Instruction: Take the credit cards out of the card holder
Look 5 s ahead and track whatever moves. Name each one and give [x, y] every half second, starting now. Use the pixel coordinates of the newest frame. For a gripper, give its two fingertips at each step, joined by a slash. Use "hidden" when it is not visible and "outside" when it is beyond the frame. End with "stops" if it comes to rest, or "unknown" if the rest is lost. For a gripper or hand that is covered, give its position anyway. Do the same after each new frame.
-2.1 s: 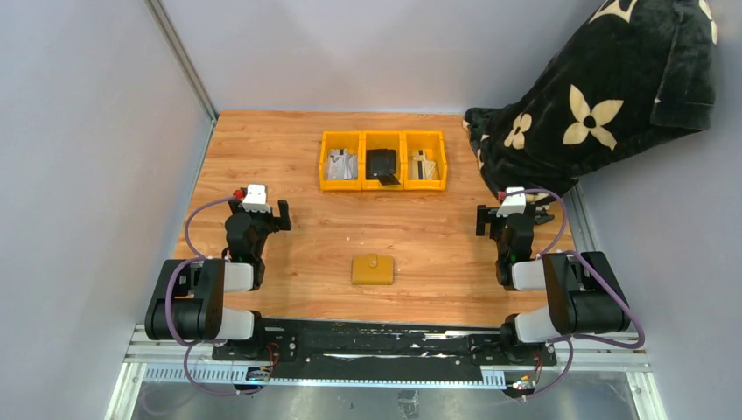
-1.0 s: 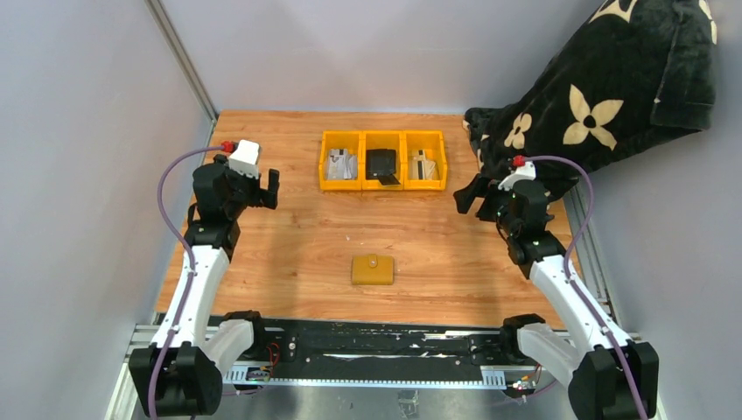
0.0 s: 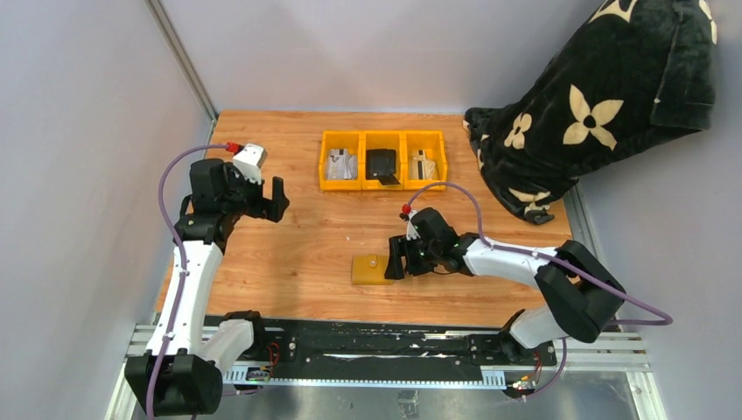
yellow card holder: [372, 270] [364, 274] [353, 253] [337, 218] [332, 207] [329, 199] [326, 195] [325, 209] [326, 231] [325, 234] [324, 227]
robot's left gripper: [256, 190]/[287, 200] [262, 197]/[292, 210] [280, 202]/[306, 219] [296, 202]/[318, 216] [302, 211]/[321, 222] [314, 205]/[322, 207] [316, 198]/[316, 198] [311, 214]/[311, 214] [311, 233]/[312, 234] [312, 237]/[313, 238] [311, 215]/[320, 234]
robot's right gripper: [385, 276]/[403, 271] [376, 268]/[381, 267] [363, 252]/[363, 252] [349, 215]/[349, 215] [347, 200]/[347, 200] [348, 192]/[348, 192] [347, 194]/[349, 193] [350, 211]/[363, 195] [342, 244]/[344, 217] [335, 238]/[337, 221] [341, 240]/[341, 239]

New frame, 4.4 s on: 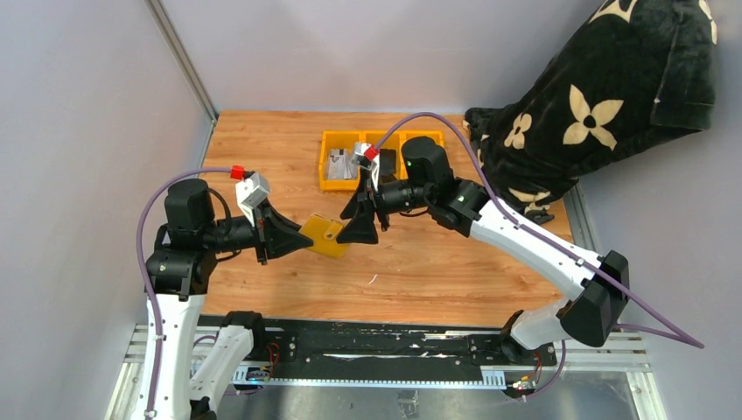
yellow card holder: [325, 236] [324, 228] [324, 221] [320, 214] [314, 212] [308, 210] [303, 208] [307, 209] [315, 212] [321, 214] [324, 215]
robot's left gripper: [313, 237]/[313, 238] [309, 215]/[319, 237] [316, 212]/[317, 217] [306, 201]/[307, 202] [299, 201]/[300, 201] [300, 198]/[301, 198] [299, 195]/[299, 195] [300, 198]/[301, 198] [304, 204]/[305, 205] [310, 203]/[310, 203] [310, 202]/[311, 203]
robot's right gripper: [337, 240]/[339, 218] [339, 239]/[339, 238] [340, 228]/[339, 226] [330, 216]/[345, 194] [308, 213]/[325, 194] [306, 208]/[314, 199] [314, 199]/[315, 199] [328, 186]/[328, 186] [356, 187]/[373, 174] [348, 236]/[356, 214] [334, 227]/[339, 207]

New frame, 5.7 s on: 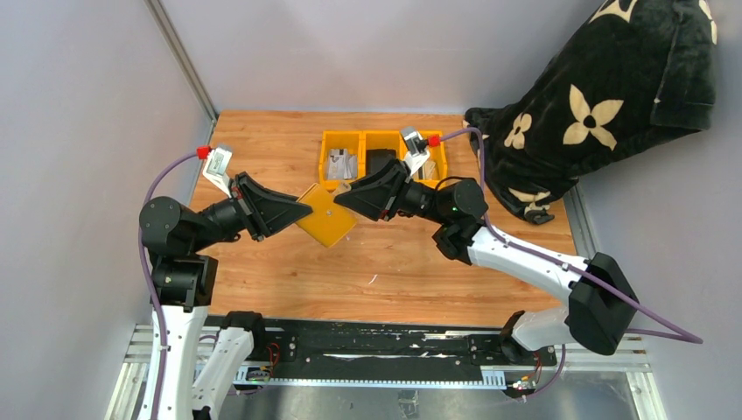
yellow card holder: [326, 215] [325, 224] [324, 235] [323, 246] [324, 248] [323, 251] [323, 234] [323, 219] [323, 214] [322, 207] [321, 207]
robot's left gripper: [311, 205]/[311, 205] [308, 204]/[315, 218] [306, 218]/[314, 232] [311, 225]/[312, 228] [309, 229]/[316, 249] [310, 236]/[313, 247] [313, 230]/[313, 230] [313, 209]/[313, 209] [311, 206]/[311, 206] [310, 204]/[310, 204] [308, 201]/[308, 201]
robot's right gripper: [335, 196]/[334, 190] [334, 187]/[334, 187] [335, 199]/[335, 199] [318, 214]/[318, 214] [319, 219]/[319, 219] [313, 225]/[313, 225] [326, 232]/[324, 217] [358, 249]/[354, 238] [355, 242]/[355, 232] [352, 239]/[352, 234] [340, 226]/[342, 218]

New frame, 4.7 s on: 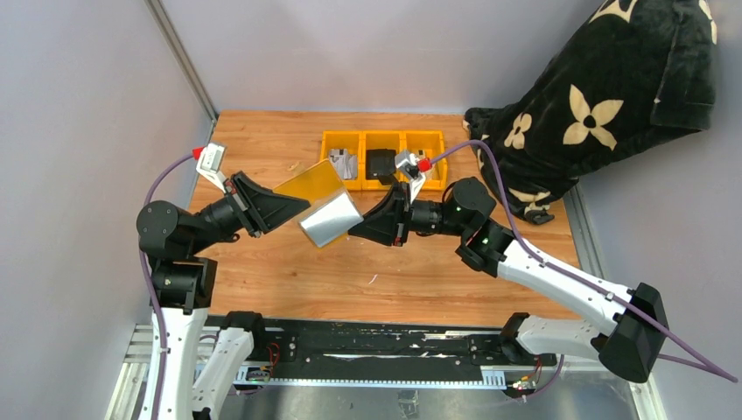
yellow card holder: [320, 203] [322, 210] [323, 217] [326, 223] [327, 227] [321, 231] [321, 228] [321, 224] [318, 219] [316, 212] [317, 212]
robot's left gripper: [309, 201]/[309, 201] [310, 204]/[310, 204] [311, 209]/[311, 209] [304, 207]/[314, 222] [304, 213]/[310, 237] [306, 222]/[308, 226] [310, 218]/[310, 218] [310, 214]/[310, 214] [309, 212]/[309, 212] [307, 208]/[307, 208] [305, 206]/[305, 206]
robot's right gripper: [348, 229]/[349, 226] [338, 222]/[339, 208] [329, 212]/[329, 203] [330, 213]/[330, 213] [332, 217]/[332, 217] [318, 226]/[318, 226] [339, 258]/[337, 249] [345, 254]/[345, 250] [343, 245]/[344, 243] [342, 233]/[343, 230] [338, 226]/[339, 220]

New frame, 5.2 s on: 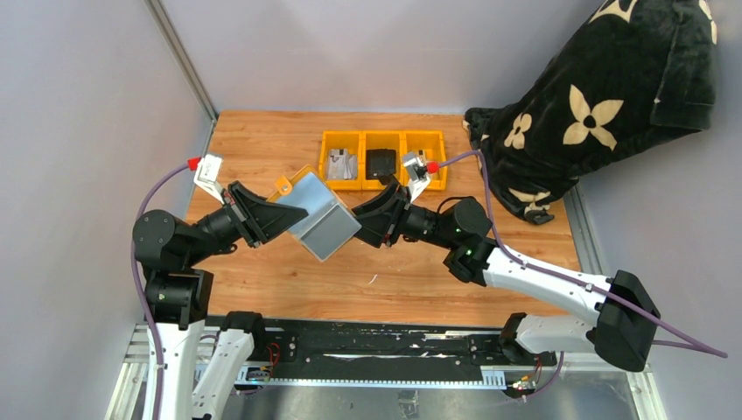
yellow card holder: [318, 212] [318, 218] [322, 224] [326, 235] [327, 241] [324, 234] [318, 221] stops
black credit card with chip: [329, 231] [325, 232] [315, 226] [310, 229] [311, 234] [310, 229] [308, 217] [309, 213] [311, 214] [316, 218] [322, 222]
robot's left gripper: [306, 209]/[306, 209] [308, 211]/[308, 211] [308, 215]/[309, 216] [299, 202]/[307, 212] [304, 223]/[309, 231] [309, 229]/[309, 229] [306, 211]/[306, 211] stops
robot's right gripper: [338, 224]/[338, 215] [329, 221]/[329, 210] [324, 216]/[324, 215] [328, 228]/[328, 228] [326, 233]/[326, 232] [331, 234]/[330, 227] [346, 214]/[347, 202] [317, 232]/[318, 227] [308, 224]/[308, 224] [314, 231]/[314, 231] [323, 234]/[323, 234]

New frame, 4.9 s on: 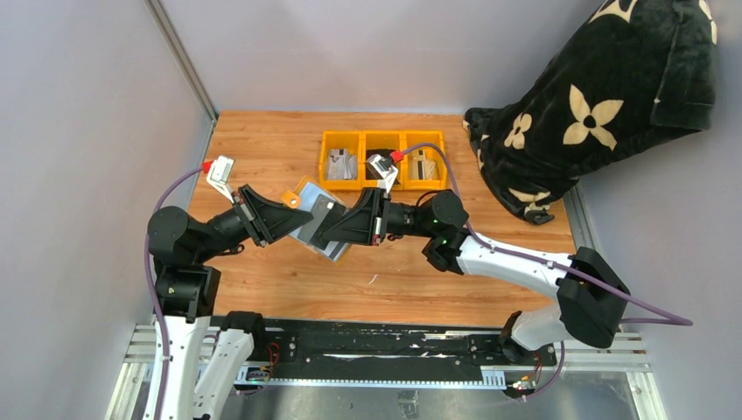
yellow card holder: [320, 219] [319, 219] [315, 218] [319, 223] [325, 231] [324, 233] [323, 233] [321, 239] [322, 249] [323, 259] [321, 247]
black credit card with chip: [321, 222] [335, 210] [368, 181] [385, 169] [383, 175] [373, 217] [368, 247] stops
black card with white patch: hidden hidden [388, 179] [388, 179] [390, 180] [391, 201] [398, 223] stops
robot's left gripper: [311, 211]/[311, 211] [308, 206]/[308, 206] [296, 199]/[297, 200] [312, 221]/[312, 221] [313, 225]/[313, 225] [312, 227]/[312, 227] [312, 227]/[312, 227] [312, 232]/[312, 232] [314, 241]/[314, 242] [315, 250]/[315, 250] [312, 241]/[316, 257]
robot's right gripper: [322, 235]/[321, 234] [330, 231]/[330, 231] [381, 195]/[381, 195] [387, 175]/[387, 175] [384, 176]/[385, 176] [383, 161]/[389, 160] [385, 218]/[407, 215] [372, 195]/[390, 186] [341, 243]/[333, 213] [320, 253]/[319, 251] [326, 238]/[326, 238]

